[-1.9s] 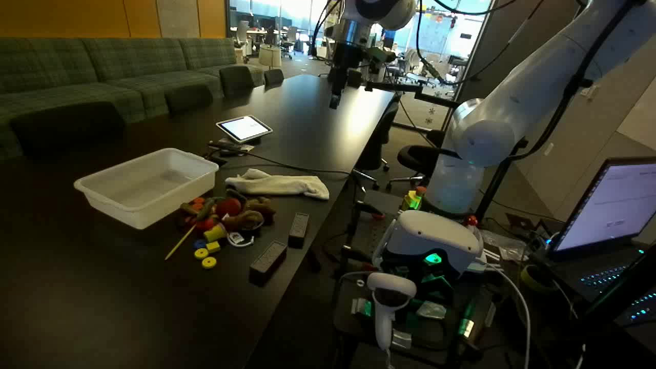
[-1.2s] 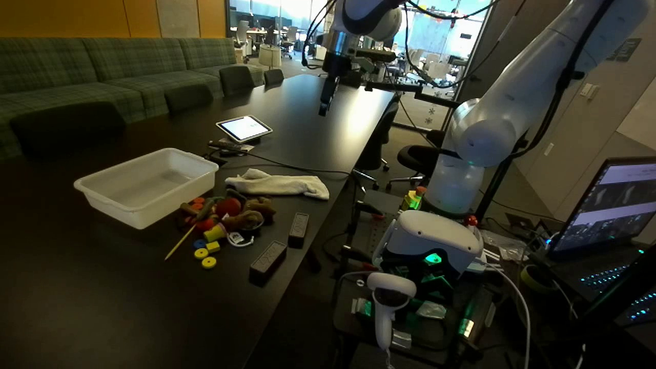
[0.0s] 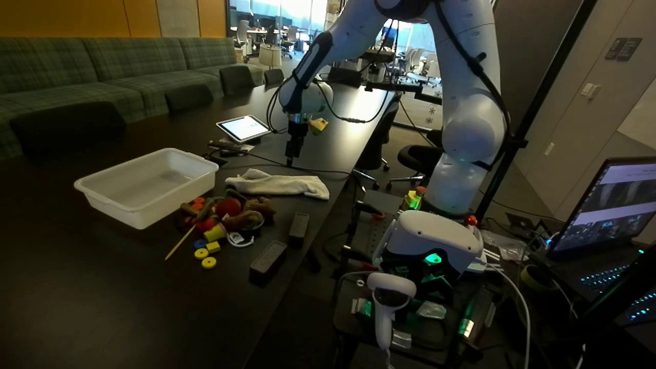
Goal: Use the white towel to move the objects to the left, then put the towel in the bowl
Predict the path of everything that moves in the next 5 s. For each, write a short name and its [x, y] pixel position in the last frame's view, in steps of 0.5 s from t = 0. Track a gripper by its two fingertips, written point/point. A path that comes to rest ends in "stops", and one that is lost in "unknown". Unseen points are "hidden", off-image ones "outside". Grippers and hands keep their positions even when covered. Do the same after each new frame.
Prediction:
white towel: [278, 184] [278, 184] [278, 184] [279, 183] [287, 182] [313, 169] [328, 171] [336, 181] [336, 194] [317, 216] [297, 238]
dark rectangular block: [268, 262] [268, 262] [268, 262] [268, 262] [268, 262] [268, 262] [268, 262] [268, 262] [266, 264] [261, 269] [256, 275]
dark rectangular block: [298, 230] [298, 230] [298, 230] [298, 230] [298, 230] [298, 230] [298, 230] [298, 230] [296, 233] [289, 246] [281, 259]
gripper: [296, 157]/[290, 165] [294, 171]/[285, 177] [290, 182]/[280, 188] [290, 183]/[281, 189] [296, 182]/[293, 184] [319, 159]/[317, 160] [344, 147]/[344, 148] [348, 166]/[348, 167] [343, 189]/[344, 190] [324, 207]/[326, 208] [300, 230]/[301, 232]

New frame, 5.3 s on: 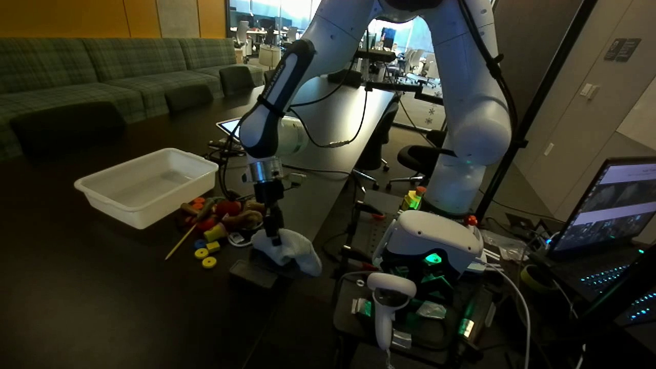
white towel: [287, 250] [263, 276] [263, 268] [285, 207] [286, 180] [274, 186] [270, 197] [262, 217] [250, 251] [235, 263] [235, 237]
dark rectangular block: [253, 278] [213, 306] [198, 322] [198, 322] [198, 322] [198, 322] [198, 322] [197, 323] [194, 332] [187, 351] [184, 360]
dark rectangular block: [277, 265] [242, 297] [230, 314] [230, 314] [230, 314] [230, 314] [230, 314] [230, 314] [229, 315] [225, 325] [222, 329]
brown plush animal: [249, 215] [249, 215] [249, 215] [249, 215] [249, 215] [249, 216] [243, 223] [223, 244] [191, 278] [175, 299] [167, 310]
red plush radish with green leaves: [223, 207] [223, 207] [223, 207] [223, 207] [223, 207] [223, 207] [219, 211] [207, 223] [185, 242] [177, 247] [174, 248]
thin wooden stick: [181, 241] [181, 241] [181, 241] [181, 241] [181, 241] [181, 241] [175, 243] [157, 247] [142, 246] stops
yellow tub with pink lid: [215, 233] [215, 233] [215, 233] [215, 233] [215, 233] [215, 233] [207, 237] [183, 249] [155, 262] [146, 266] [144, 269]
yellow ring: [209, 262] [209, 262] [209, 262] [209, 262] [209, 262] [209, 262] [208, 264] [202, 275] [182, 308] [162, 335] [153, 347]
yellow ring: [201, 253] [201, 253] [201, 253] [201, 253] [201, 253] [201, 253] [198, 255] [185, 265] [151, 287] [142, 291] [137, 292]
small yellow block: [213, 247] [213, 247] [213, 247] [213, 247] [213, 247] [213, 247] [210, 250] [197, 265] [158, 300] [130, 322] [117, 332]
red plush strawberry: [205, 223] [205, 223] [205, 223] [205, 223] [205, 223] [205, 223] [199, 227] [182, 236] [164, 247] stops
gripper: [279, 244]/[278, 247] [253, 269]/[247, 272] [254, 258]/[249, 259] [293, 183]/[291, 181] [290, 162]/[289, 163] [271, 178]/[270, 182] [267, 192]/[266, 197] [256, 214]/[254, 220] [242, 251]/[239, 259] [223, 270]/[218, 277] [229, 215]/[225, 219]

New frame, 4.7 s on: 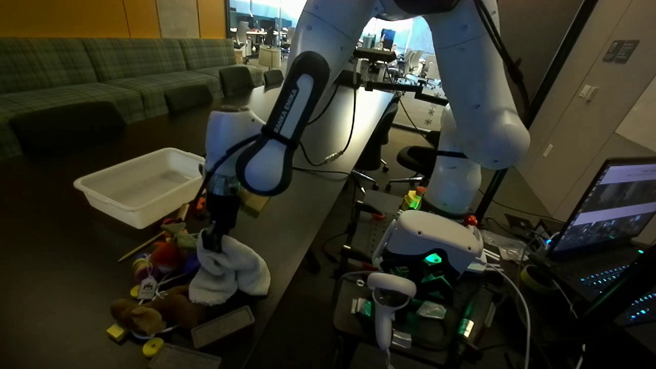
white towel: [229, 269] [240, 210] [244, 185] [245, 175] [240, 179] [230, 193] [217, 210] [194, 233] [170, 248] [179, 234] [220, 203]
brown plush animal: [167, 310] [167, 310] [167, 310] [167, 310] [167, 310] [167, 310] [167, 310] [166, 312] [160, 328] [157, 342] [157, 343]
red plush radish with green leaves: [173, 250] [176, 246] [176, 245] [176, 245] [176, 245] [176, 245] [175, 248] [162, 269] [140, 295] [133, 305] [144, 305]
blue sponge: [193, 262] [197, 258] [203, 258] [210, 262] [213, 263] [213, 263] [213, 263] [211, 263] [202, 273] [201, 280] [211, 277]
yellow tub with pink lid: [142, 269] [145, 269] [146, 270] [146, 270] [146, 270] [146, 270] [145, 271] [130, 273] [102, 268] [89, 262] [89, 263]
gripper: [220, 248]/[215, 254] [240, 187]/[236, 190] [257, 142]/[253, 144] [248, 146]/[244, 149] [238, 166]/[234, 170] [223, 187]/[218, 190] [203, 212]/[198, 216] [176, 239]/[169, 243] [151, 269]/[142, 273] [152, 208]/[143, 207] [211, 163]/[205, 162]

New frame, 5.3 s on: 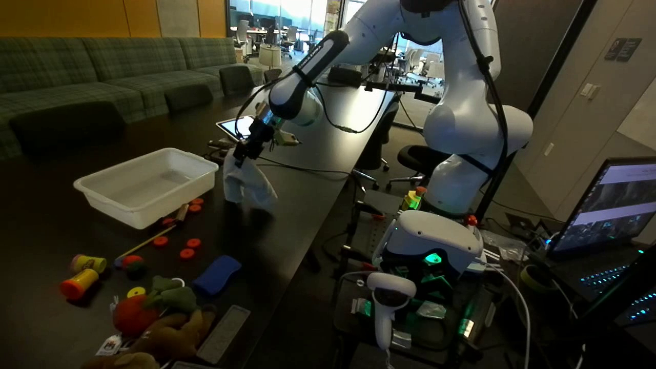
white towel: [247, 181] [244, 187] [242, 192] [236, 197] [224, 203] [211, 216] [198, 229] [196, 233] [215, 218] [227, 203] [224, 200]
thin wooden stick: [146, 243] [146, 243] [146, 243] [146, 243] [142, 244] [127, 247] [113, 250] [106, 251] stops
gripper: [239, 167]/[235, 167] [245, 178]/[241, 181] [232, 190]/[228, 194] [219, 198]/[214, 202] [203, 204]/[199, 208] [191, 212]/[186, 216] [175, 232]/[170, 236] [171, 248]/[166, 252] [197, 222]/[192, 225] [215, 201]/[210, 203] [207, 199]/[201, 201]

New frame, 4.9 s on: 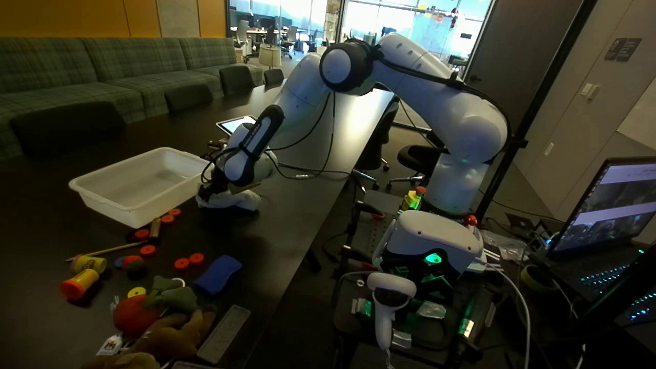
white towel: [227, 199] [218, 201] [203, 215] [182, 239] [164, 259] [147, 227] [149, 157] [143, 131] [132, 179] [130, 186] [130, 188]
thin wooden stick: [106, 251] [106, 251] [98, 254] [79, 260] [65, 262] stops
red plush strawberry: [132, 265] [132, 265] [131, 268] [127, 274] [100, 309] [99, 326] [91, 311] [99, 305] stops
gripper: [210, 199]/[204, 201] [197, 203]/[192, 205] [181, 216]/[175, 219] [155, 244]/[148, 248] [137, 266]/[129, 270] [125, 209]/[116, 212] [126, 133]/[123, 133] [125, 105]/[120, 105] [135, 121]/[122, 122] [155, 104]/[131, 106] [182, 101]/[157, 104]

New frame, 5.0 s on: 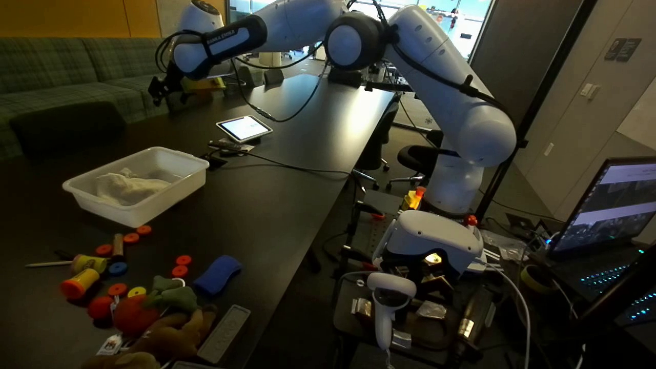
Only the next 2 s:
gripper: [182, 101]/[157, 104] [202, 110]/[179, 113] [237, 114]/[218, 118] [285, 105]/[274, 105] [330, 87]/[329, 81]

